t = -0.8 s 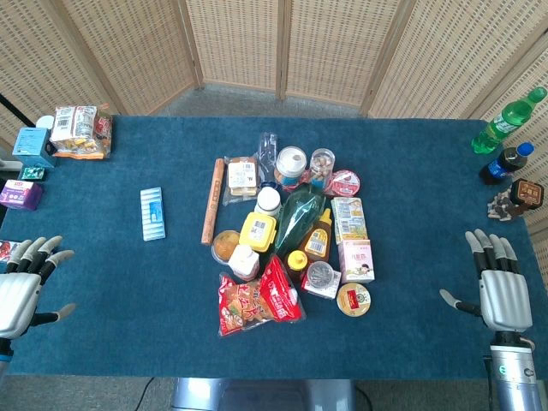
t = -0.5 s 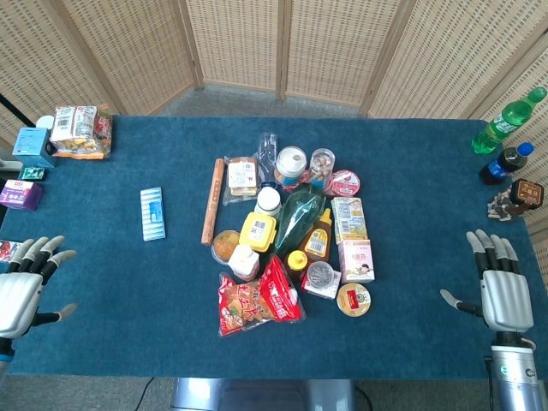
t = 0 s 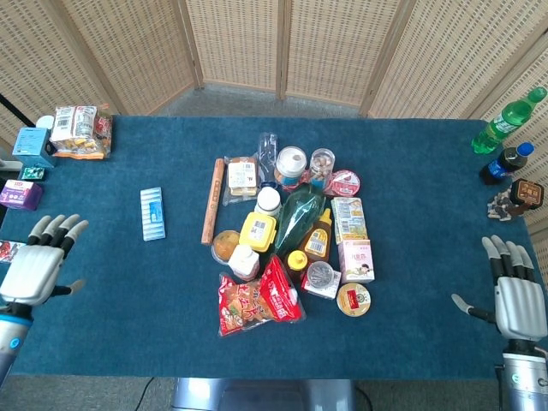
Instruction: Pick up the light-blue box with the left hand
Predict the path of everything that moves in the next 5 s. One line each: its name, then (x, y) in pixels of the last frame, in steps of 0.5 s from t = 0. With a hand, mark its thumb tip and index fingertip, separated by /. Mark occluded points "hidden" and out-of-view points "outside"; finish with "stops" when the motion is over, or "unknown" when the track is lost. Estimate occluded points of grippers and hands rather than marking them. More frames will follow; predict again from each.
light-blue box: (152, 214) (152, 214) (152, 214) (153, 211) (153, 209) (153, 209) (162, 206) stops
left robot hand: (84, 282)/(86, 223) (120, 254)/(128, 199) (142, 240)/(153, 188) (140, 238)/(150, 186) (138, 236)/(148, 185) (143, 232)/(155, 182) (164, 227)/(177, 176) (168, 231)/(180, 186) (171, 230)/(181, 192) (171, 228)/(177, 197) (171, 223)/(174, 197)
right robot hand: (453, 295)/(485, 238) (467, 300)/(503, 244) (476, 302)/(516, 247) (477, 302)/(517, 247) (477, 303)/(518, 249) (481, 306)/(525, 253) (489, 311)/(536, 259) (490, 312)/(537, 260) (493, 314)/(540, 263) (497, 317)/(546, 267) (497, 316)/(546, 266)

